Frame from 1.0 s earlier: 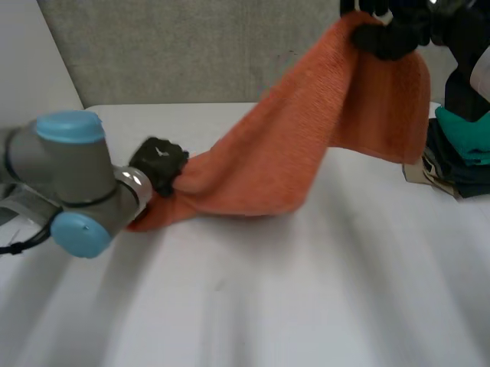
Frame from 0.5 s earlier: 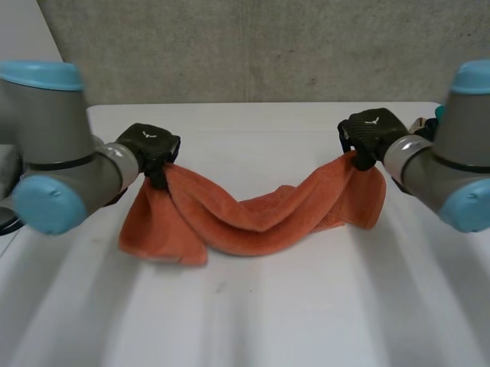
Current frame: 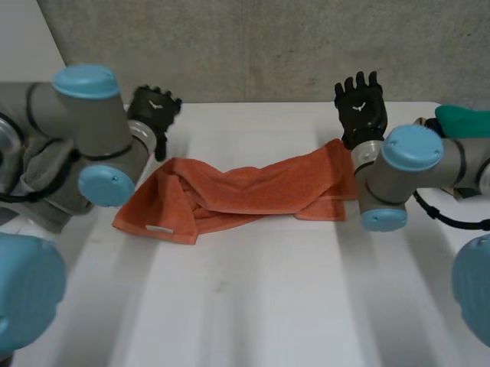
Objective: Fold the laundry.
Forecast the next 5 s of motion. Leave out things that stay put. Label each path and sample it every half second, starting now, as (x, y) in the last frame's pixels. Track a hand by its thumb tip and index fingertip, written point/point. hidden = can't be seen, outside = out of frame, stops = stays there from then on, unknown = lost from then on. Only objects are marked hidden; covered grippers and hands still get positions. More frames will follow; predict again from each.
orange towel: (241, 195) (241, 195) (238, 188) (234, 181) (249, 115) (260, 68) (241, 158) (237, 176) stops
left black robot hand: (160, 158)/(178, 102) (139, 239)/(168, 186) (112, 192)/(131, 153) (86, 145)/(94, 121) outside outside (96, 197)/(107, 173) (82, 223)/(102, 185) (86, 245)/(109, 202) (93, 231)/(112, 199) (91, 232)/(111, 199)
right black robot hand: (347, 144)/(338, 86) (374, 195)/(357, 158) (391, 164)/(378, 138) (408, 134)/(400, 119) outside outside (382, 194)/(371, 176) (381, 197)/(370, 178) (380, 200)/(369, 181) (380, 202)/(368, 183) (395, 210)/(379, 193)

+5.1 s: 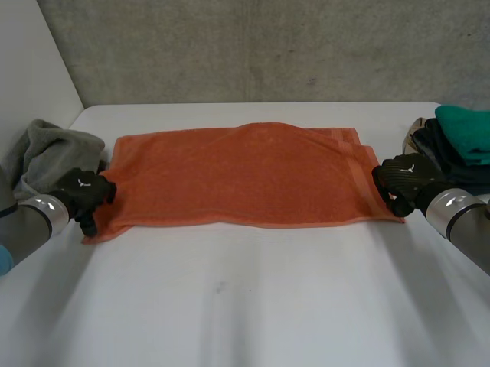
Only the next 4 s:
orange towel: (240, 178) (243, 176) (242, 168) (231, 157) (220, 151) (209, 161) (205, 156) (227, 94) (248, 32)
left black robot hand: (90, 232)/(111, 200) (94, 212)/(110, 187) (92, 144)/(103, 123) (100, 82)/(108, 60) (96, 49)/(102, 27) (79, 70)/(85, 50) (65, 82)/(71, 62) (62, 50)/(69, 34) (60, 19)/(66, 6)
right black robot hand: (398, 212)/(382, 195) (392, 220)/(378, 190) (383, 230)/(367, 184) (365, 231)/(352, 191) (364, 224)/(354, 188) (387, 192)/(381, 169) (410, 154)/(408, 142) (431, 88)/(429, 77) (453, 22)/(450, 13)

